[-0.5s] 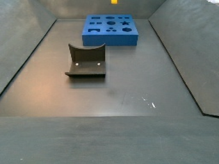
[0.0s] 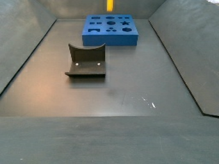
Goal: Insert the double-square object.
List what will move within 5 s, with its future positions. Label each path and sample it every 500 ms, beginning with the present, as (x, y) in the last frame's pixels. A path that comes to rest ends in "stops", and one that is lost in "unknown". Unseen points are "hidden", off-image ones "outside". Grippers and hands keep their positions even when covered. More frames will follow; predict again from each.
yellow double-square peg: (110, 5) (105, 7) (101, 9) (96, 8) (94, 8) (95, 9) (95, 9) (95, 9) (95, 10) (93, 10) (93, 12)

